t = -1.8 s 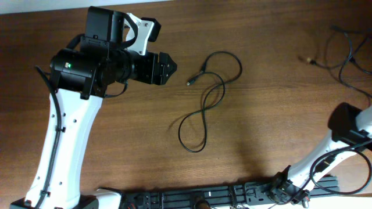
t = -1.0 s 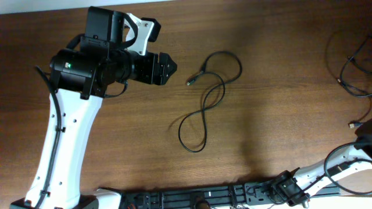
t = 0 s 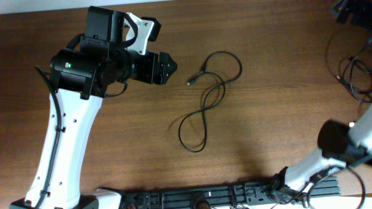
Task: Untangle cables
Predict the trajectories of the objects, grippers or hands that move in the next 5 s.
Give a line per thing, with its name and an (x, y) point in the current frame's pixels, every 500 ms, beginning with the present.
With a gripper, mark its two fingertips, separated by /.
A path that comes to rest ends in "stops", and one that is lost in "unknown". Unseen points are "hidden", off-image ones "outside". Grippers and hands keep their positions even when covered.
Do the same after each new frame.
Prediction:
black looped cable: (210, 99) (210, 99) (210, 99) (210, 99) (210, 99) (210, 99) (206, 94) (204, 83) (222, 51) (302, 58) (322, 59)
right gripper: (336, 19)/(335, 7) (303, 64)/(302, 53) (271, 110)/(269, 99) (252, 105)/(251, 93) (233, 100)/(234, 87) (214, 95)/(217, 81) (212, 84)/(214, 75) (213, 65)/(213, 60) (220, 24)/(220, 20) outside outside

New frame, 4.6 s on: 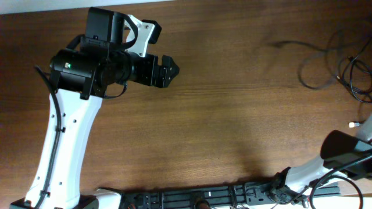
black looped cable: (319, 60) (323, 59) (327, 59) (331, 58) (329, 63) (355, 67) (353, 86) stops
left gripper: (179, 69)/(178, 72) (179, 69)/(178, 72) (179, 69)/(178, 72) (179, 69)/(178, 71) (179, 70)/(178, 73) (177, 73)/(176, 75) (178, 70)/(177, 73) (178, 70)/(177, 73) (141, 78)/(153, 89) (105, 95)/(130, 109) (98, 109)/(127, 121)
right gripper: outside outside outside (308, 93)/(312, 86) (309, 105)/(307, 96) outside outside (352, 60)/(356, 53) (283, 60)/(287, 46) (227, 64)/(238, 41) (249, 111)/(276, 87)

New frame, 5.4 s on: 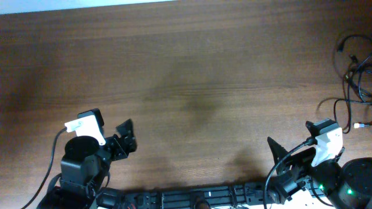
left gripper: (98, 109)/(130, 120) (87, 111)/(122, 114) (77, 112)/(114, 109) (71, 113)/(109, 106) (83, 114)/(120, 112) (88, 114)/(123, 113) stops
right gripper: (268, 138)/(307, 122) (268, 138)/(307, 122) (268, 138)/(306, 122) (267, 138)/(306, 122) (267, 138)/(306, 122) (267, 138)/(306, 122) (267, 138)/(306, 122) (267, 138)/(306, 122) (273, 123)/(311, 115) (269, 98)/(308, 95) (266, 95)/(302, 93)

